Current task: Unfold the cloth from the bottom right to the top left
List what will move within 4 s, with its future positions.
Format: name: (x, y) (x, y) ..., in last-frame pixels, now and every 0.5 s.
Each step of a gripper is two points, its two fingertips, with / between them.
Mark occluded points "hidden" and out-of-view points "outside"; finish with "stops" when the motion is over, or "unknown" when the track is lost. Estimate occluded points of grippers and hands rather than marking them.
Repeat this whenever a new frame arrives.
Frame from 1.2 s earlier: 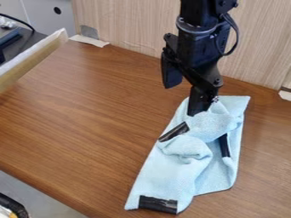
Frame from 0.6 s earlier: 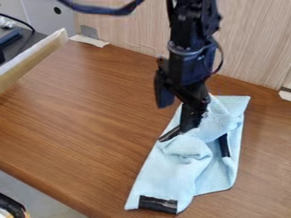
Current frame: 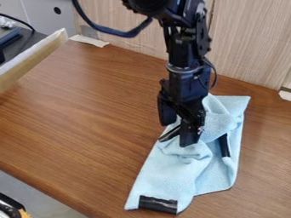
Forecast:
light blue cloth: (193, 152) (193, 152) (194, 152) (194, 151) (194, 143) (186, 132) (176, 137) (166, 146) (161, 152)
black robot gripper: (168, 124)/(188, 145) (171, 129)/(188, 147) (174, 136)/(181, 140) (173, 133)/(180, 137) (162, 104)/(168, 107) (126, 87)/(133, 90) (96, 106)/(102, 109) (70, 131)/(76, 134) (54, 146)/(60, 149)

